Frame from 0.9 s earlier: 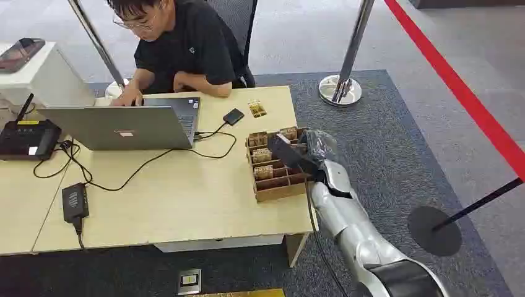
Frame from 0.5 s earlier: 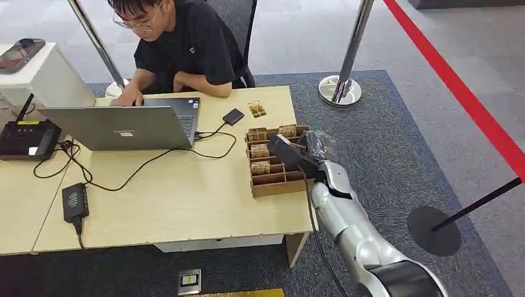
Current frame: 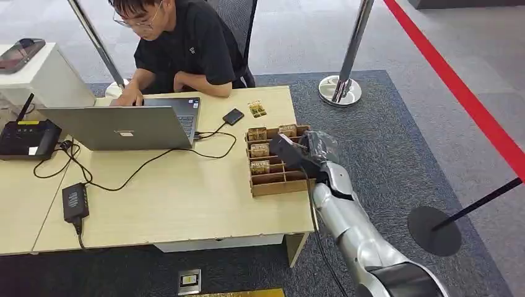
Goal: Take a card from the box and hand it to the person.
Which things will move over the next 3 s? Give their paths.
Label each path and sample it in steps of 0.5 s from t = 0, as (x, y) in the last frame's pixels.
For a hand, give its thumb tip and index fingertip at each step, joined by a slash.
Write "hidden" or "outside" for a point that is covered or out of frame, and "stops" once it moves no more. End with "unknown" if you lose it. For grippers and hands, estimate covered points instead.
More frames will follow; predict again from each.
small printed card: (287, 131) (287, 127) (293, 126) (272, 121) (238, 119) (242, 108) hidden
five-fingered robot hand: (293, 143)/(299, 136) (292, 135)/(298, 130) (294, 129)/(295, 121) (273, 125)/(270, 116) (247, 122)/(243, 117) (247, 115)/(245, 108) (249, 122)/(246, 115)
human hand on the right: (180, 85)/(176, 92) (180, 85)/(176, 92) (175, 86)/(171, 93) (182, 68)/(176, 74) (209, 93)/(208, 103) (225, 94)/(223, 109) (241, 111)/(239, 115)

